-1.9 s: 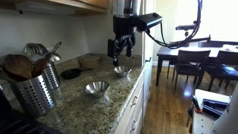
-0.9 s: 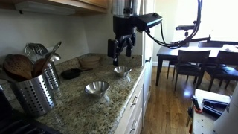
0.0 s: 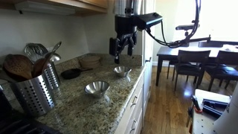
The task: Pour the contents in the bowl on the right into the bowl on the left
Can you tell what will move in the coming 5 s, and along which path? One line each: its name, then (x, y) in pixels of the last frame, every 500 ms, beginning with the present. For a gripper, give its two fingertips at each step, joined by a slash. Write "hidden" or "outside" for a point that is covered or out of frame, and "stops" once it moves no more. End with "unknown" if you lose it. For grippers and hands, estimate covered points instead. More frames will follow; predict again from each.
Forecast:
gripper: (128, 55)/(117, 62) (132, 52)/(121, 59) (137, 49)/(126, 56) (142, 49)/(132, 56) (145, 49)/(134, 54) (143, 52)/(133, 56) (140, 56)/(130, 60) (138, 60)/(128, 64) (138, 63)/(128, 66) (138, 62)/(129, 66) (137, 64)/(128, 68)

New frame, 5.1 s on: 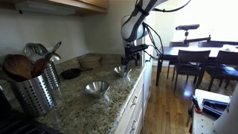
steel bowl: (122, 71) (122, 71) (123, 71) (123, 70) (121, 71) (118, 72) (115, 73) (112, 74) (111, 74) (112, 75) (113, 76)
gripper: (136, 66)/(127, 69) (136, 67)/(127, 71) (133, 69)/(127, 71) (131, 70)/(128, 71) (128, 69)/(127, 69) (123, 70)/(123, 71) (120, 71)/(120, 72) (118, 71)/(117, 71) (117, 70)/(116, 70) (117, 71)/(116, 71) (118, 73)/(118, 73)

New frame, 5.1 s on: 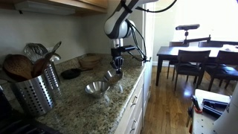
steel bowl: (113, 76) (113, 76) (112, 72) (111, 70) (108, 69) (108, 66) (106, 67) (105, 68) (104, 70) stops
tan food pieces: (115, 79) (114, 78) (113, 75) (111, 73) (108, 72) (108, 70) (106, 70) (105, 72) (104, 74) (103, 75) (102, 76)
gripper: (119, 73)/(118, 73) (119, 72)/(118, 73) (118, 69)/(117, 69) (116, 66)/(115, 67) (113, 66)/(113, 66) (113, 62)/(112, 62) (110, 63)/(110, 63) (109, 64)/(109, 65) (108, 64)/(107, 65) (107, 64)/(106, 65) (106, 63)/(105, 64)

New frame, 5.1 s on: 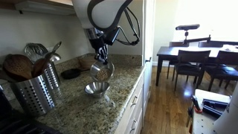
steel bowl: (102, 71) (101, 70) (100, 70) (97, 71) (98, 71) (99, 71) (101, 71) (102, 71) (102, 72) (101, 71) (103, 65)
tan food pieces: (102, 76) (100, 75) (100, 75) (98, 76) (99, 77) (99, 82) (100, 86) (99, 90) stops
gripper: (105, 63)/(105, 64) (104, 61)/(104, 62) (103, 60)/(102, 62) (100, 61)/(99, 63) (100, 61)/(100, 62) (101, 61)/(101, 62) (102, 61)/(102, 62) (103, 61)/(103, 62) (103, 61)/(103, 63) (101, 60)/(101, 62) (104, 55)/(104, 57)

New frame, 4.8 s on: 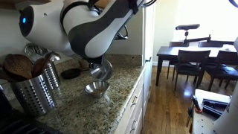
steel bowl: (101, 70) (106, 58) (112, 54) (119, 57) (122, 60) (122, 63) (121, 65) (119, 71) (119, 74) (120, 75) (120, 76)
gripper: (102, 59)/(102, 60) (109, 48)/(109, 50) (117, 46)/(117, 47) (125, 52)/(124, 53) (131, 55)/(130, 56) (131, 58)/(130, 59) (128, 62)/(127, 63) (127, 69)/(126, 69) (127, 72)/(126, 72) (128, 73)/(125, 73) (130, 71)/(122, 72)

